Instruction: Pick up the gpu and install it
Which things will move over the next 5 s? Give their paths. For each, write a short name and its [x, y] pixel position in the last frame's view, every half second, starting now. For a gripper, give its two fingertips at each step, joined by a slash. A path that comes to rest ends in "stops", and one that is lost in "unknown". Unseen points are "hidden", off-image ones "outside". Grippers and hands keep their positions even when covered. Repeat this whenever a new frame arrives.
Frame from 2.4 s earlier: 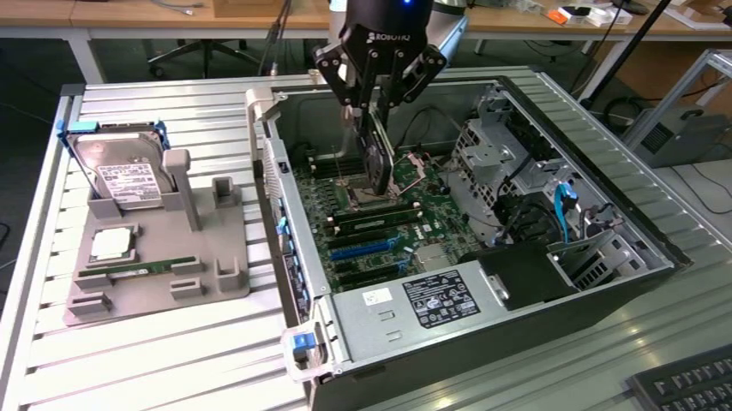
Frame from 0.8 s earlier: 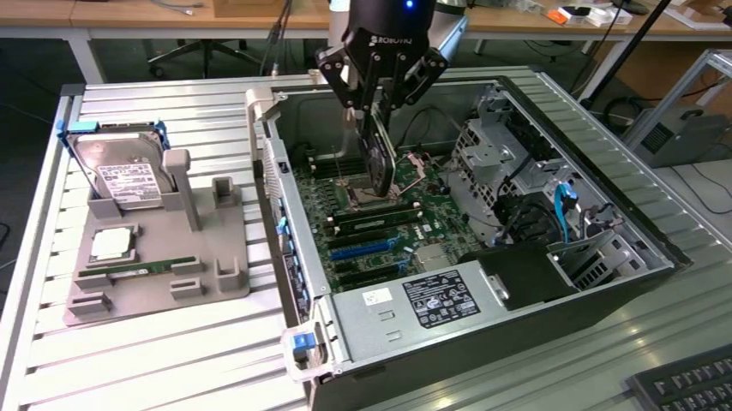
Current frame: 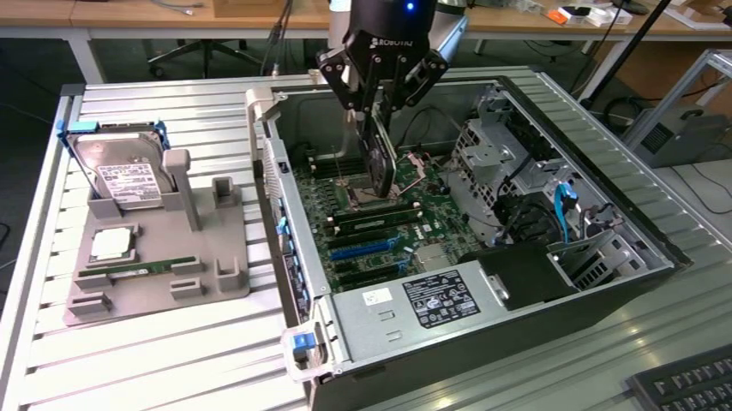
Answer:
black two-finger gripper: [368, 137]/[384, 135] [370, 139]/[386, 136] [371, 140]/[387, 138] [372, 142]/[388, 140] [374, 143]/[390, 141] [374, 144]/[390, 142] [375, 145]/[391, 142] [375, 146]/[391, 144] stops

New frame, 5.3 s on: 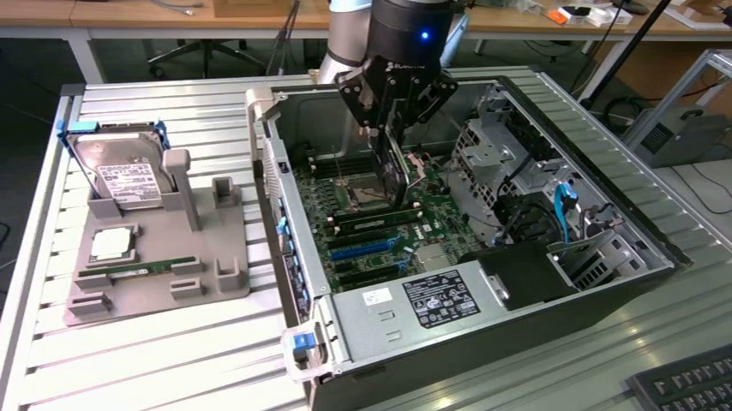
graphics card: [388, 160] [390, 161] [392, 161] [395, 162] [397, 163] [398, 163] stops
black two-finger gripper: [381, 150]/[397, 147] [383, 151]/[399, 149] [386, 152]/[402, 150] [388, 153]/[404, 151] [389, 154]/[405, 152] [391, 155]/[407, 153] [392, 156]/[409, 154] stops

